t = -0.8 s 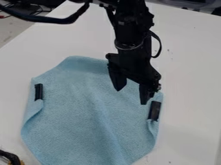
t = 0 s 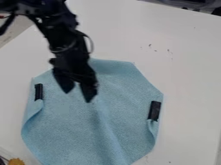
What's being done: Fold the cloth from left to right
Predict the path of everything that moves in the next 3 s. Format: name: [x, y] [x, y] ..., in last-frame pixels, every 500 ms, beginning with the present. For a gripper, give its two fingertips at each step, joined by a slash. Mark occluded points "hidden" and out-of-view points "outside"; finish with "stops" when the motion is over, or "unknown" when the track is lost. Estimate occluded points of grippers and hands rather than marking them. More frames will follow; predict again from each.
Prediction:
light blue cloth: [91, 112] [91, 112] [91, 112] [95, 112] [103, 113] [112, 113] [121, 114]
black robot gripper: [67, 93]/[88, 102] [31, 95]/[49, 100] [31, 97]/[47, 102] [48, 96]/[54, 98] [76, 89]/[81, 90] [104, 81]/[109, 83] [132, 74]/[136, 75]

